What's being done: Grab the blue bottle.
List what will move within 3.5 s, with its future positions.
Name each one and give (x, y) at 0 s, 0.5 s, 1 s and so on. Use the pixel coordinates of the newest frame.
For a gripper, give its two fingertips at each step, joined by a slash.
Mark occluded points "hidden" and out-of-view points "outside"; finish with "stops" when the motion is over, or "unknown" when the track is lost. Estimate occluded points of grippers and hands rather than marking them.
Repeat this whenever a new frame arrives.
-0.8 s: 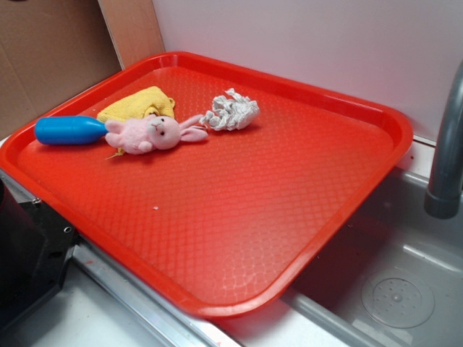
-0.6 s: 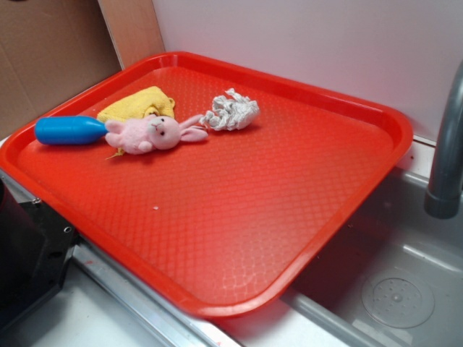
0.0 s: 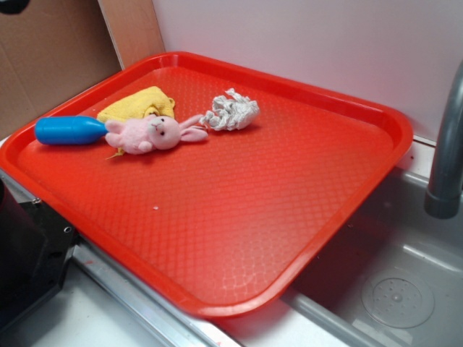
blue bottle: (77, 130) (77, 130) (77, 130) (77, 130) (80, 127) (78, 122) (78, 90) (96, 47)
robot's right gripper: outside/(18, 6) (21, 18)/(27, 47) (69, 63)/(60, 94) (100, 100)/(84, 133) (101, 122)/(83, 149) (101, 122)/(85, 144) (93, 97)/(92, 115) (109, 63)/(129, 74)

